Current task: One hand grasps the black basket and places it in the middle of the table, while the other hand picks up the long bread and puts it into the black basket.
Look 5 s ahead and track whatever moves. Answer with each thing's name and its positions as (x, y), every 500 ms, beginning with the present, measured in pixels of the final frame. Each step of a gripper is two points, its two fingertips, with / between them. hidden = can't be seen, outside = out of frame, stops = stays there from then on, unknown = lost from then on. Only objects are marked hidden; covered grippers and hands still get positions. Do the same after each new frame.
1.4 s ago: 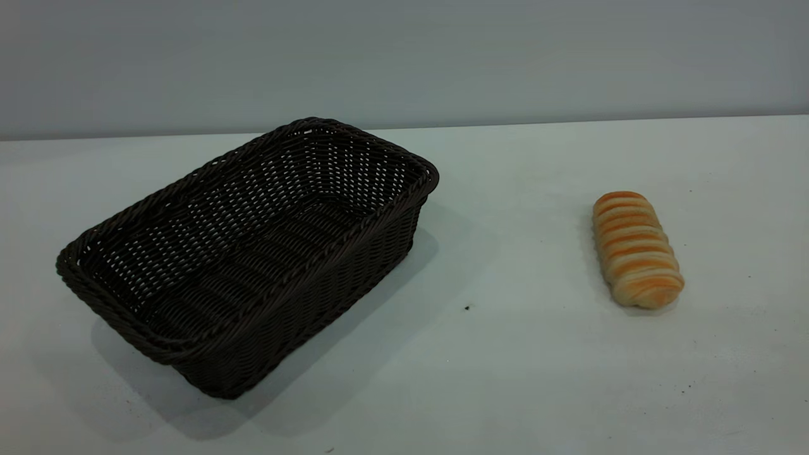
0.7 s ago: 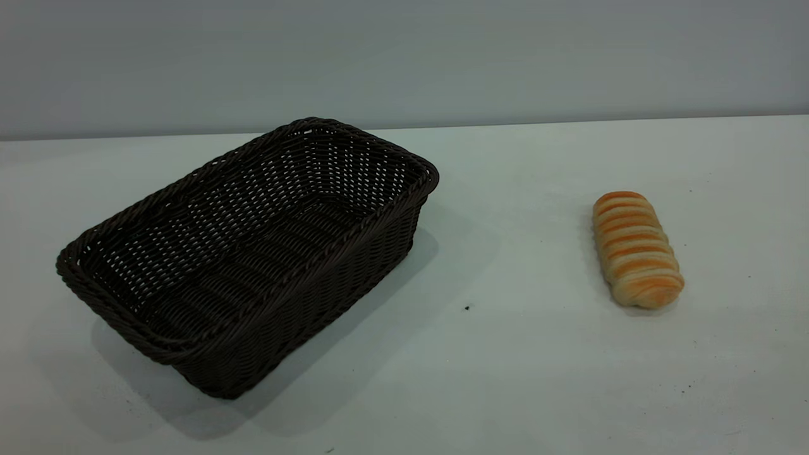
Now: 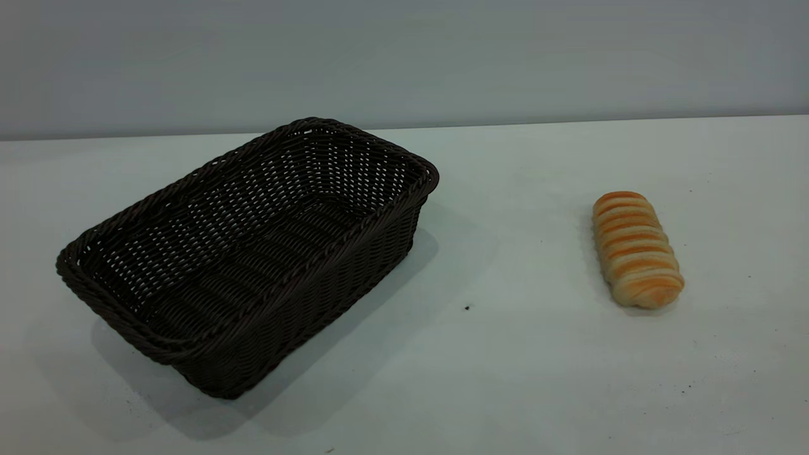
black wicker basket: (249, 255) (249, 255) (249, 255) (249, 255) (249, 255) (251, 254) (299, 244) (363, 237) (382, 251) (384, 259) (384, 260)
robot's left gripper: outside outside outside outside outside/(75, 240) (83, 313)/(148, 277) (187, 362)/(220, 339) (224, 297)/(238, 291) (243, 277)/(256, 275) (229, 284)/(267, 278) (134, 118)/(193, 121)

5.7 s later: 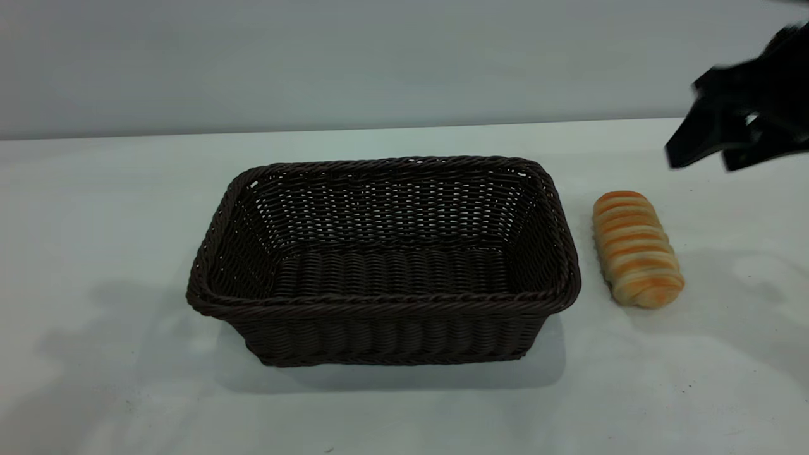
long striped bread: (637, 249) (637, 250) (613, 152) (536, 161) (458, 264) (447, 272) stops
robot's right gripper: (679, 155)/(729, 158) (645, 261)/(684, 262) (660, 178)/(663, 178) (485, 145)/(492, 145) (506, 139)/(541, 138) outside outside outside outside outside outside

